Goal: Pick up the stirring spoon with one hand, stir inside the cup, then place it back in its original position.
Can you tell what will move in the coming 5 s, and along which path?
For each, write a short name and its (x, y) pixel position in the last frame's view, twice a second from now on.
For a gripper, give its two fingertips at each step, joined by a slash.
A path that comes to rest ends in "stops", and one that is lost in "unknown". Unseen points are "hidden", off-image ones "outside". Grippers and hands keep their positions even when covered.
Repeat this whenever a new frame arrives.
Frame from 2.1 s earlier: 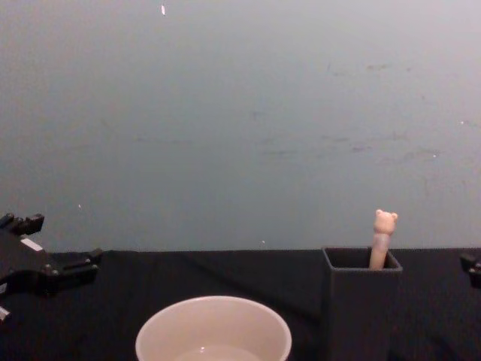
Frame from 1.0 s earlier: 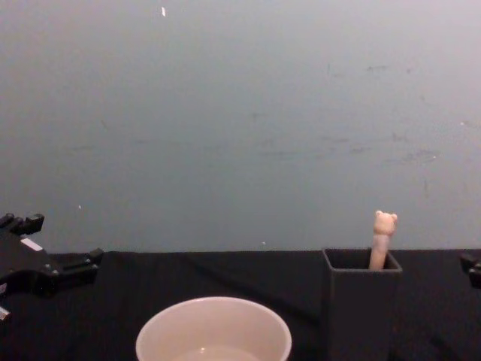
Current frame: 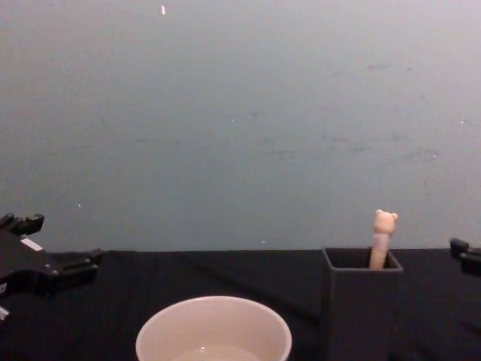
spoon with pink bear handle: (372, 289) (372, 289) (372, 289) (372, 289) (372, 289) (373, 289) (374, 287) (371, 251) (389, 144) (333, 154) (267, 212)
robot's right gripper: (459, 247)/outside (419, 236)/(464, 216) (371, 238)/(413, 221) (350, 240)/(391, 223) (353, 238)/(389, 223) (362, 234)/(381, 227) (369, 231)/(378, 227) (369, 186)/(379, 182) (398, 76)/(408, 74) (333, 89)/(344, 85) (261, 148)/(272, 143)

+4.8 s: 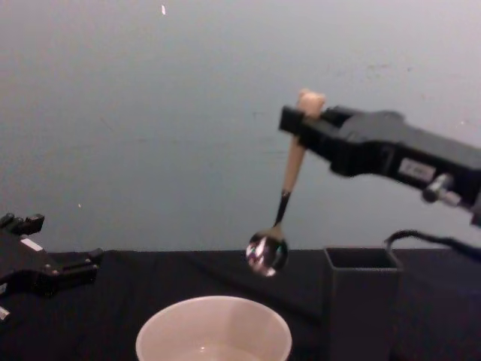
spoon with pink bear handle: (286, 183) (238, 256) (230, 276) (228, 290) (244, 307) (220, 322) (215, 290) (238, 287) (247, 302) (222, 310) (213, 297)
robot's right gripper: (287, 120)/(298, 115) (229, 196)/(240, 188) (212, 231)/(223, 222) (218, 237)/(229, 228) (239, 250)/(250, 240) (200, 267)/(212, 256) (206, 231)/(217, 223) (226, 229)/(238, 221) (246, 241)/(256, 231) (208, 258)/(219, 247) (198, 232)/(209, 223)

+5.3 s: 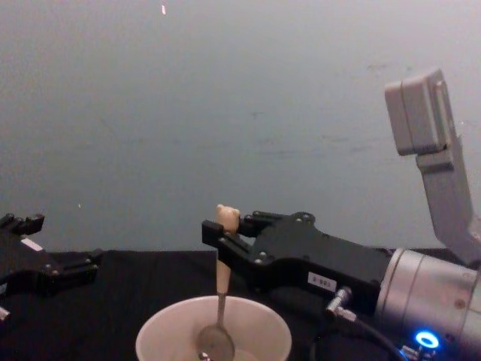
spoon with pink bear handle: (222, 285) (239, 283) (235, 307) (217, 317) (208, 297) (228, 285) (234, 285) (224, 285) (215, 286) (213, 283) (225, 275)
robot's right gripper: (211, 230)/(222, 221) (226, 228)/(237, 219) (242, 241)/(252, 231) (198, 261)/(209, 250) (196, 233)/(208, 225) (215, 231)/(227, 223) (240, 232)/(251, 224) (227, 261)/(238, 251) (187, 249)/(199, 240) (210, 230)/(222, 223) (219, 232)/(231, 225)

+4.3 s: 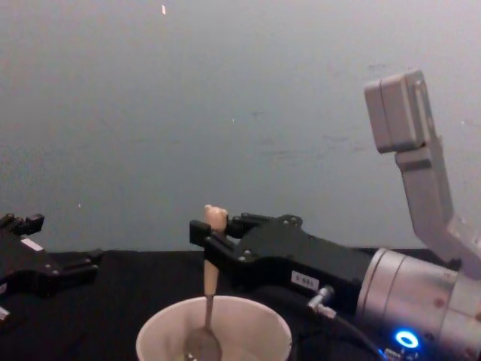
spoon with pink bear handle: (209, 287) (220, 278) (231, 269) (259, 200) (323, 139) (375, 147) (373, 187) (366, 232) (366, 255) (369, 273) (371, 288)
robot's right gripper: (199, 230)/(211, 223) (219, 235)/(230, 227) (222, 223)/(234, 215) (249, 136)/(261, 131) (330, 63)/(342, 59) (381, 84)/(391, 79) (369, 124)/(379, 119) (358, 174)/(369, 170) (362, 202)/(373, 199) (363, 225)/(375, 223) (366, 235)/(378, 232)

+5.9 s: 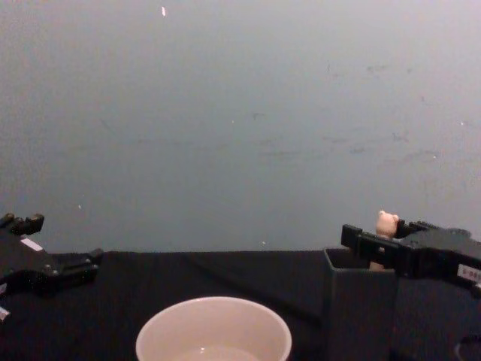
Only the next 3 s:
robot's right gripper: (350, 236)/(388, 226) (349, 213)/(401, 202) (422, 174)/(479, 166) (413, 273)/(468, 255) stops

